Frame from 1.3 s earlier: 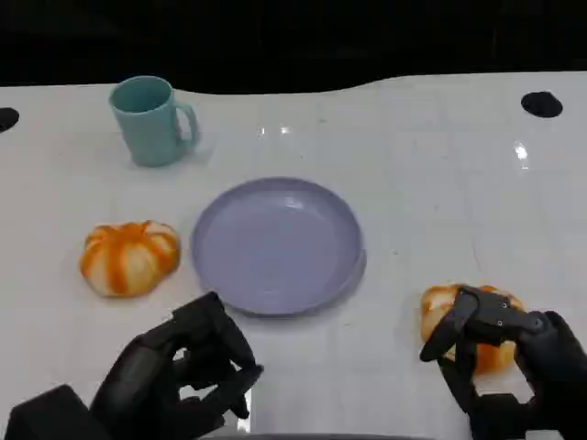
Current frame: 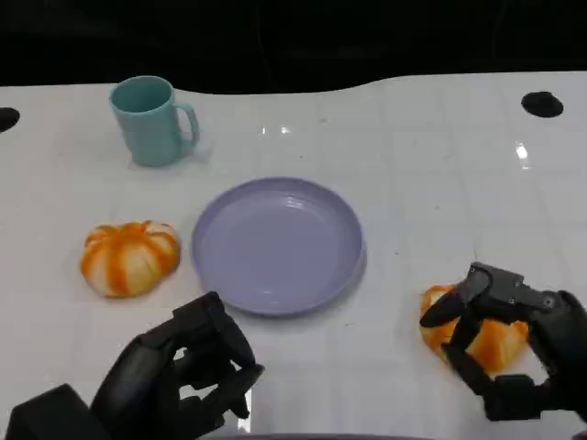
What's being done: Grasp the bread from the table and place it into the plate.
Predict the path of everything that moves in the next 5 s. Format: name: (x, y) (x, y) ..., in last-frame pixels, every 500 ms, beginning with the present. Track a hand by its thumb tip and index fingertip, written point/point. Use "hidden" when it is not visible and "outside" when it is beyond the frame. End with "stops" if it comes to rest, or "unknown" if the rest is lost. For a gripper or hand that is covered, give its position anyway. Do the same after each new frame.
orange striped bread roll: (473, 330) (473, 330) (472, 329) (469, 328) (467, 326) (454, 298) (435, 265) (386, 222) (318, 208) (288, 229) (267, 257)
left robot hand: (262, 368)/(252, 366) (264, 367)/(253, 364) (266, 367)/(255, 364) (268, 367)/(258, 364) (271, 368)/(260, 364) (271, 368)/(260, 364) (271, 368)/(261, 365) (271, 371)/(262, 368) (275, 374)/(265, 371) (279, 375)/(269, 371) (280, 374)/(270, 371)
right robot hand: (444, 346)/(423, 323) (486, 369)/(435, 287) (498, 373)/(439, 279) (489, 364)/(437, 290) (481, 356)/(436, 300) (463, 332)/(433, 281) (442, 305)/(423, 258) (403, 266)/(379, 222) (340, 248)/(314, 205) (316, 256)/(283, 202) (313, 268)/(282, 199)

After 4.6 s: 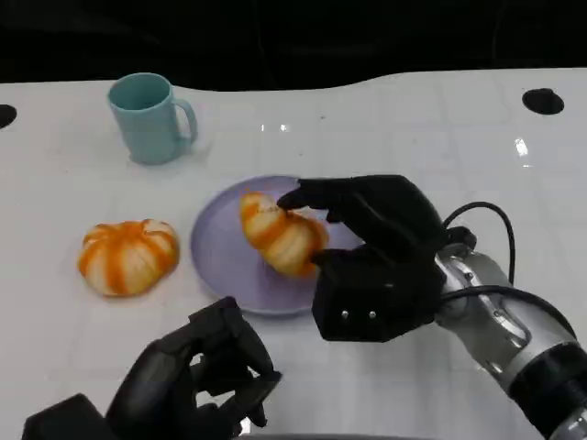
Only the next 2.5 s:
orange striped bread roll: (283, 235) (262, 263) stops
left robot hand: (280, 375)/(270, 371) (280, 374)/(270, 370) (278, 371)/(268, 368) (275, 370)/(265, 367) (269, 370)/(259, 368) (263, 371)/(252, 368)
right robot hand: (313, 258)/(279, 203) (313, 270)/(283, 198) (359, 293)/(331, 248) (394, 317)/(369, 292) (414, 341)/(392, 327) (434, 365)/(415, 361)

